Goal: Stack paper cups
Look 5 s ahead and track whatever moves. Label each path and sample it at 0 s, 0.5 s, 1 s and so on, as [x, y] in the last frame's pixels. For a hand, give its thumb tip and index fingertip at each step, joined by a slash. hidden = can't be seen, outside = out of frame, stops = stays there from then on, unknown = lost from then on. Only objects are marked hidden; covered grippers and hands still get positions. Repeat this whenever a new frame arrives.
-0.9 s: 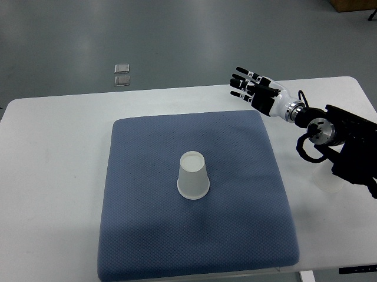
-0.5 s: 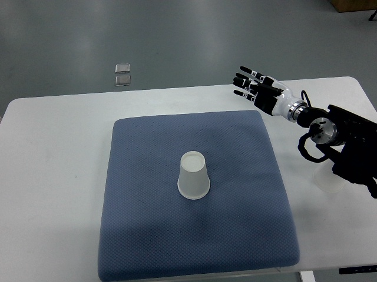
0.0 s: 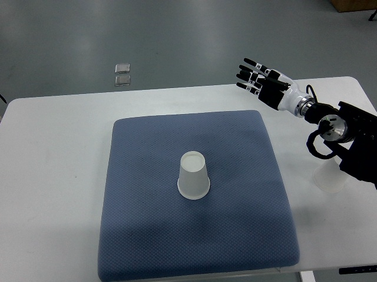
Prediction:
white paper cup: [335, 171] [335, 171] [335, 171] [335, 171] [335, 171] [335, 171] [335, 171] [334, 168] [319, 146] [248, 125] [215, 137]
black and white robot hand: [258, 80]/[244, 59] [276, 72]/[257, 48] [277, 90]/[261, 56] [312, 121]/[289, 86] [339, 147]/[311, 113] [360, 170]/[327, 137] [353, 178]/[322, 150] [348, 171]/[325, 155] [333, 149]/[310, 133] [267, 126]/[237, 108] [233, 137]/[202, 124]

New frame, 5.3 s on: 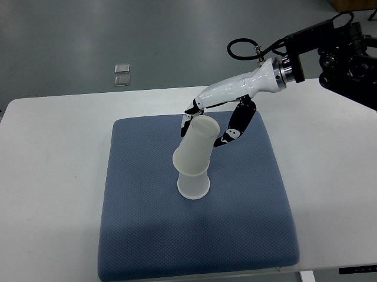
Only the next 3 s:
white paper cup: [196, 146] [195, 151] [194, 163] [193, 175] stops
black and white robot hand: [214, 145]/[181, 136] [212, 150]/[180, 142] [213, 157]/[173, 144] [215, 145]/[170, 116] [226, 108]/[196, 74] [256, 86]/[237, 69] [265, 82]/[245, 65]

